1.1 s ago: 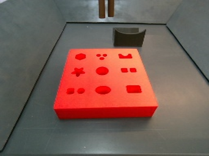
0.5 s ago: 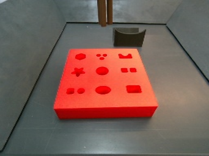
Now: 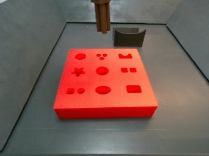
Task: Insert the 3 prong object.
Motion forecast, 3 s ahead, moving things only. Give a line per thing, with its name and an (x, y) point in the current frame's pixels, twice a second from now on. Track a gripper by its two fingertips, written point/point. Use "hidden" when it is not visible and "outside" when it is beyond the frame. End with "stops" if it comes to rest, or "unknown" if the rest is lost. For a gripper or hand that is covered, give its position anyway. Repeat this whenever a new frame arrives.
brown three-prong peg: (103, 12) (107, 14) (109, 20) (108, 37) (105, 40) (99, 46) (100, 55)
gripper: outside outside/(100, 2) (116, 11)/(104, 14) (114, 34)/(102, 36) (112, 35)/(100, 37) (105, 39)/(94, 42) (106, 51)/(95, 54)

